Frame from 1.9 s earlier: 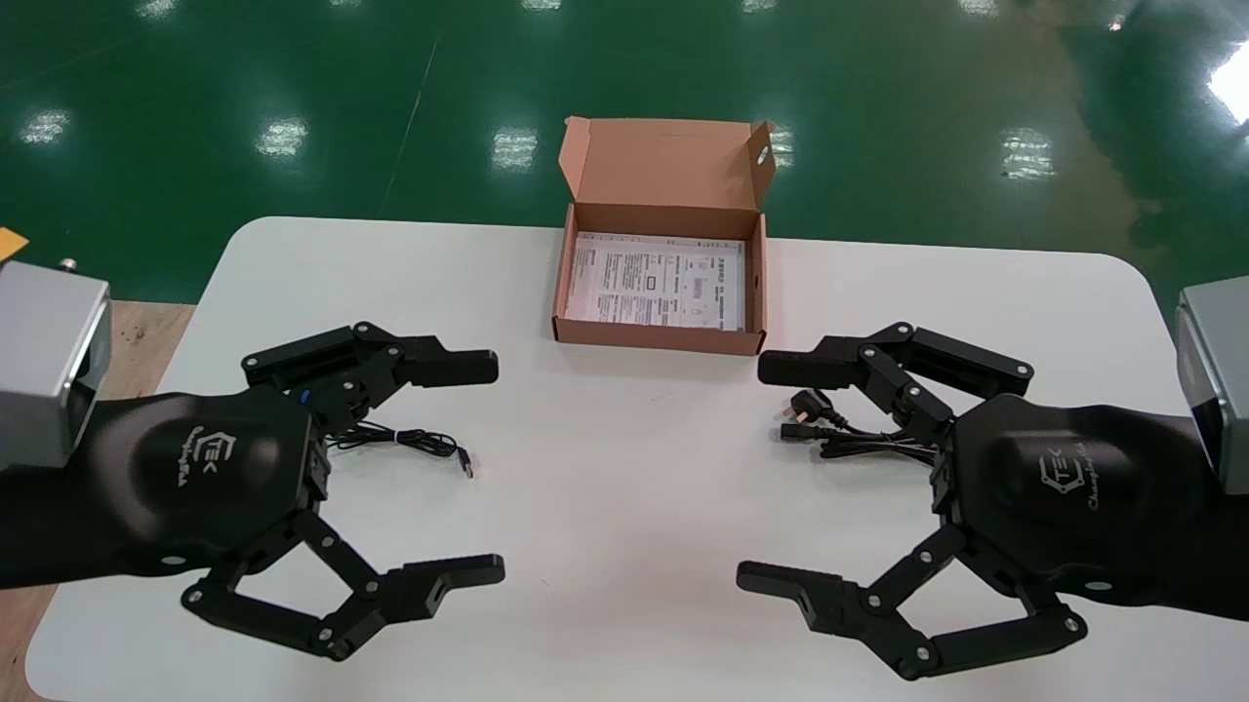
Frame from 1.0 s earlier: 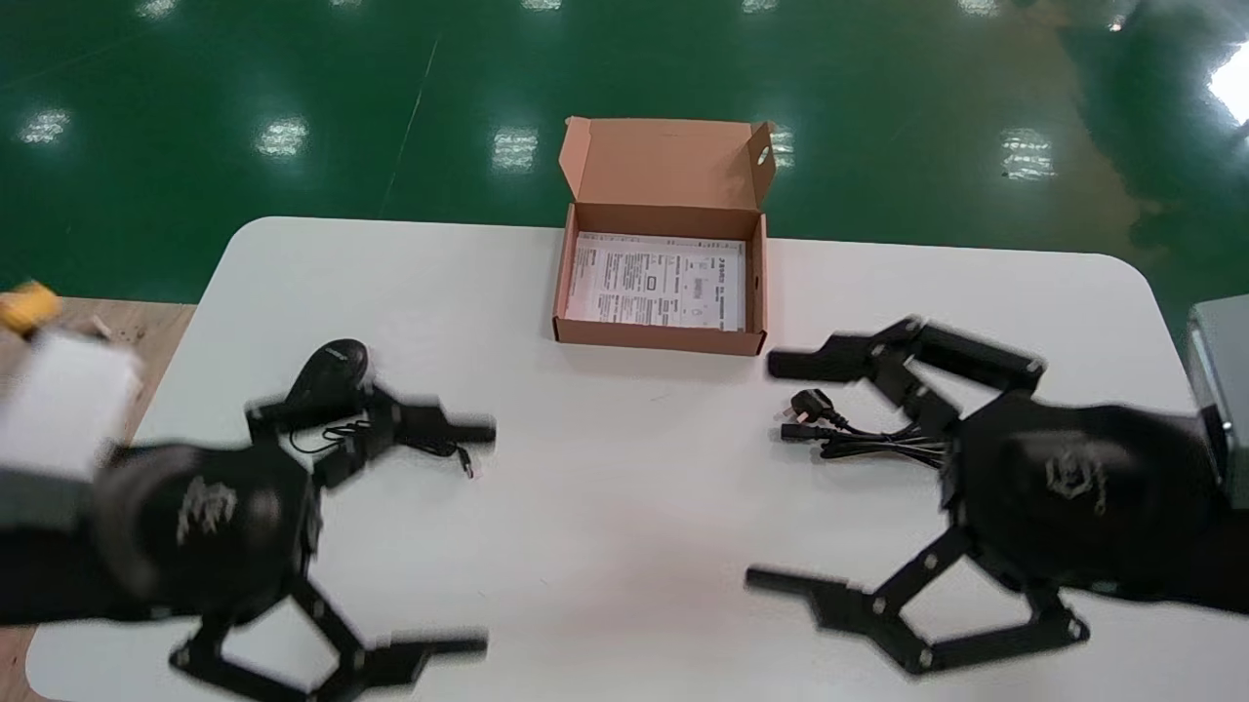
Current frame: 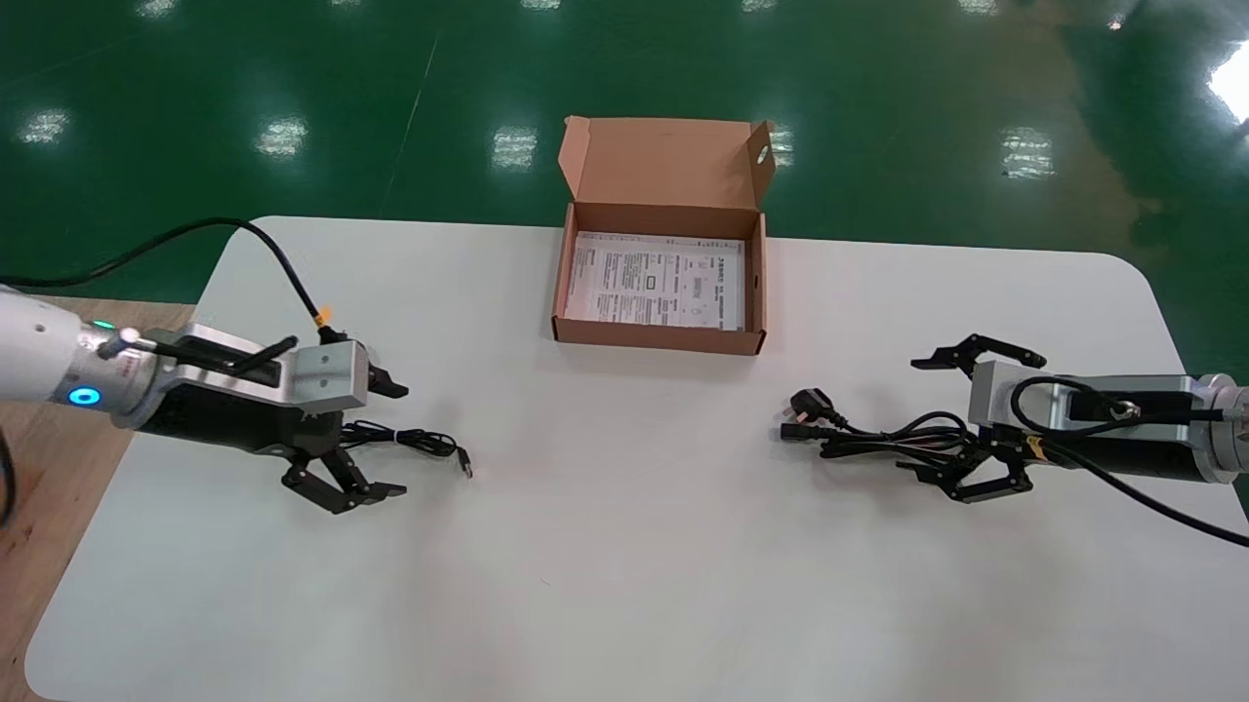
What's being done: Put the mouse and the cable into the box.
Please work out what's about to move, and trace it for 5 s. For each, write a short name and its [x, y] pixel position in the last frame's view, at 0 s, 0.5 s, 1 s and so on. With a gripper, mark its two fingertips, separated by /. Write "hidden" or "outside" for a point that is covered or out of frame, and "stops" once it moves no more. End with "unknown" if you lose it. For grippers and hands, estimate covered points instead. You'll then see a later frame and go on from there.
black wired mouse: [326, 378] [326, 378] [326, 378] [326, 378] [326, 378] [345, 307] [368, 217] [479, 115] [501, 111] [503, 125] [520, 145]
black power cable: [874, 431] [874, 431] [874, 431] [874, 431] [873, 425] [821, 336] [756, 227] [683, 241] [660, 267] [663, 285] [667, 298]
robot's left gripper: [398, 488]/[404, 410] [382, 492]/[387, 417] [366, 492]/[370, 419] [371, 488]/[375, 423] [379, 475]/[381, 437] [383, 439]/[384, 427] [398, 171]/[397, 164] outside outside [500, 1]/outside [554, 48]/[555, 40]
robot's right gripper: [910, 449]/[921, 370] [905, 457]/[912, 381] [898, 453]/[905, 378] [895, 448]/[902, 383] [891, 434]/[894, 396] [888, 405]/[889, 393] [797, 252]/[798, 245] [700, 255]/[701, 248] [680, 277]/[680, 270] [672, 279]/[672, 272] [696, 244]/[699, 225]

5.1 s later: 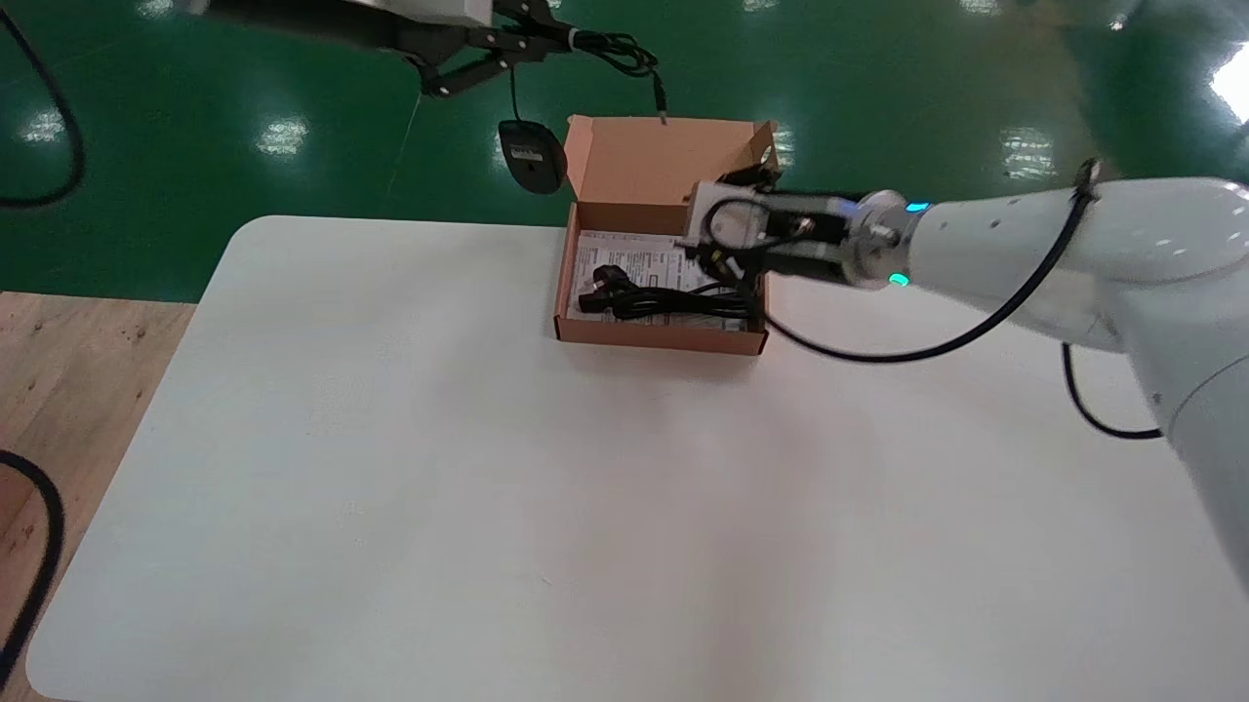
black wired mouse: [533, 156] [621, 247] [638, 251] [646, 254] [654, 258] stops
robot's left gripper: [582, 65]/[583, 57] [668, 154]/[668, 147] [645, 218]/[642, 213] [639, 235]/[635, 230] [645, 244]/[631, 228] [647, 263]/[613, 225] [615, 290]/[573, 229] [558, 369]/[526, 272] [486, 555]/[482, 394] [474, 589]/[475, 417] [480, 570]/[478, 405]
robot's right gripper: [713, 228]/[718, 204] [856, 183]/[879, 123] [920, 212]/[955, 130] [917, 220]/[952, 133] [895, 227]/[931, 141] [853, 234]/[896, 148] [818, 267]/[862, 176] [789, 356]/[824, 246] [767, 534]/[781, 378] [767, 561]/[777, 396] [769, 547]/[780, 387]

